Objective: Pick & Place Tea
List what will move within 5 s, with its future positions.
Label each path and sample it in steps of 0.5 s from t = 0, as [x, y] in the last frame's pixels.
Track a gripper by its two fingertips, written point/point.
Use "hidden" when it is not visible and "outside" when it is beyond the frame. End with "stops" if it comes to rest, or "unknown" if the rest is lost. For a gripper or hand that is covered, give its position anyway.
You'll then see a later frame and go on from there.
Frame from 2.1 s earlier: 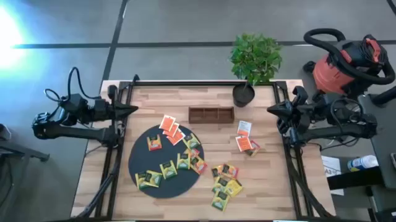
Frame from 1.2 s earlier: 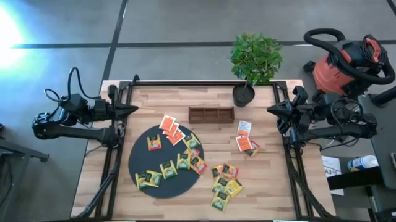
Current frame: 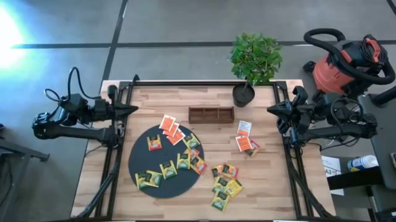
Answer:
robot's left gripper: [147, 110]/[147, 110] [147, 110]/[147, 110] [147, 110]/[147, 110] [147, 110]/[147, 110] [146, 107]/[146, 107] [147, 111]/[147, 111] [151, 100]/[151, 100] [166, 102]/[167, 103] [166, 115]/[169, 116] [159, 118]/[164, 117] [160, 120]/[165, 120]
robot's right gripper: [266, 110]/[266, 110] [267, 110]/[267, 110] [267, 110]/[267, 110] [261, 109]/[261, 109] [261, 109]/[261, 109] [256, 99]/[256, 99] [240, 101]/[240, 101] [234, 114]/[237, 109] [229, 117]/[233, 110] [230, 122]/[234, 115] [224, 123]/[229, 117]

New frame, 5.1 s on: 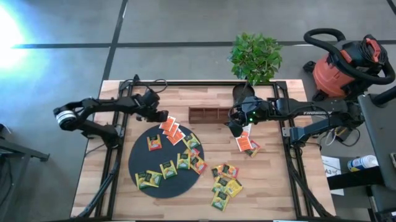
orange and white tea bag: [167, 123] [168, 123] [169, 124] [170, 125] [170, 125] [169, 125] [169, 125] [171, 125] [175, 127] [178, 128] [181, 129]
red and yellow tea bag: [154, 142] [154, 142] [154, 142] [154, 142] [154, 142] [154, 142] [154, 142] [156, 142] [159, 143] [160, 143] [163, 143]
robot's left gripper: [161, 121]/[165, 121] [164, 120]/[169, 120] [167, 120]/[169, 121] [169, 121]/[169, 121] [168, 121]/[168, 121] [165, 123]/[165, 123] [160, 126]/[162, 126] [161, 125]/[165, 125] [169, 126]/[172, 127] [173, 128]/[176, 129] [174, 134]/[176, 135]
robot's right gripper: [224, 123]/[229, 117] [220, 122]/[224, 117] [214, 123]/[219, 118] [198, 128]/[202, 123] [177, 136]/[182, 133] [176, 132]/[182, 128] [174, 129]/[179, 125] [171, 130]/[176, 127] [183, 134]/[187, 130] [188, 137]/[193, 132] [186, 131]/[191, 127]

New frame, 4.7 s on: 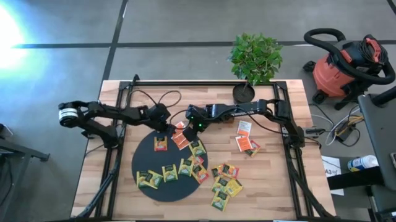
orange and white tea bag: [178, 128] [183, 130] [184, 131] [186, 131] [186, 132] [186, 135] [186, 137] stops
round black mat: [170, 164] [172, 164] [173, 165] [173, 165] [173, 165] [173, 168] stops
red and yellow tea bag: [160, 143] [165, 142] [166, 143] [166, 143] [166, 144] [167, 146] stops
robot's left gripper: [173, 132]/[176, 133] [177, 134]/[180, 135] [178, 136]/[180, 137] [178, 136]/[180, 137] [178, 137]/[181, 139] [180, 138]/[182, 140] [183, 139]/[185, 141] [183, 137]/[186, 138] [185, 137]/[187, 139] stops
robot's right gripper: [188, 135]/[193, 130] [187, 130]/[192, 127] [188, 132]/[193, 127] [199, 132]/[204, 127] [205, 138]/[211, 134] [196, 135]/[203, 132] [194, 137]/[200, 134] [194, 135]/[200, 132] [198, 142]/[204, 140] [193, 137]/[200, 136] [192, 141]/[197, 140]

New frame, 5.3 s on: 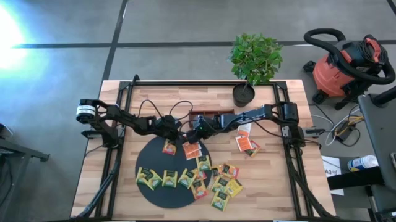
orange and white tea bag: [188, 139] [188, 138] [194, 131] [204, 127] [209, 125] [210, 125] [212, 125] [211, 120] [199, 103] [195, 96] [192, 90]
robot's left gripper: [186, 139]/[188, 141] [187, 137]/[189, 140] [189, 135]/[190, 137] [189, 122]/[190, 123] [199, 126]/[199, 126] [199, 121]/[200, 120] [203, 108]/[203, 109] [199, 114]/[201, 119] [191, 104]/[194, 108] [189, 103]/[193, 108] [186, 96]/[192, 102]
robot's right gripper: [192, 138]/[195, 137] [191, 137]/[193, 136] [198, 132]/[198, 132] [210, 127]/[210, 127] [216, 124]/[216, 124] [217, 128]/[217, 128] [220, 124]/[220, 124] [216, 119]/[216, 119] [203, 105]/[203, 105] [199, 95]/[199, 95] [197, 92]/[197, 92]

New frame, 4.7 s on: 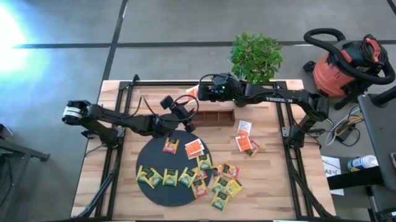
orange and white tea bag: [194, 93] [191, 88] [191, 88] [191, 88] [193, 89] [194, 90] hidden [211, 115] [212, 115] [207, 112] [201, 110]
robot's left gripper: [189, 101]/[194, 107] [185, 96]/[191, 101] [186, 93]/[191, 98] [186, 89]/[190, 93] [190, 92]/[190, 92] [190, 96]/[191, 97] [205, 117]/[205, 117] [208, 117]/[208, 117] [209, 116]/[210, 117] [194, 113]/[196, 116] [176, 112]/[178, 114]
robot's right gripper: [198, 94]/[198, 94] [196, 89]/[196, 89] [195, 90]/[195, 90] [195, 91]/[195, 91] [195, 91]/[195, 91] [200, 91]/[204, 91] [221, 108]/[222, 101] [215, 115]/[215, 108] [214, 117]/[214, 114] [212, 113]/[212, 113] [204, 113]/[204, 113]

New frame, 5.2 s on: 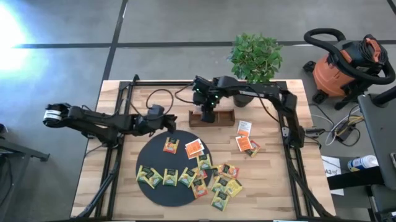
red and yellow tea bag: [171, 146] [171, 146] [171, 146] [171, 146] [171, 146] [171, 146] [171, 146] [171, 146] [176, 146] [179, 147] [182, 147]
robot's left gripper: [175, 115]/[177, 116] [172, 115]/[174, 116] [172, 115]/[174, 116] [172, 115]/[174, 116] [172, 115]/[174, 116] [172, 117]/[174, 118] [168, 139]/[170, 141] [166, 147]/[169, 148] [169, 150]/[171, 151] [175, 151]/[177, 153] [177, 150]/[179, 151]
robot's right gripper: [202, 111]/[202, 111] [200, 112]/[200, 112] [201, 113]/[201, 113] [201, 115]/[201, 114] [200, 112]/[201, 108] [197, 103]/[198, 98] [204, 127]/[205, 122] [183, 137]/[185, 134] [181, 139]/[184, 137] [187, 145]/[190, 143] [188, 145]/[192, 144]

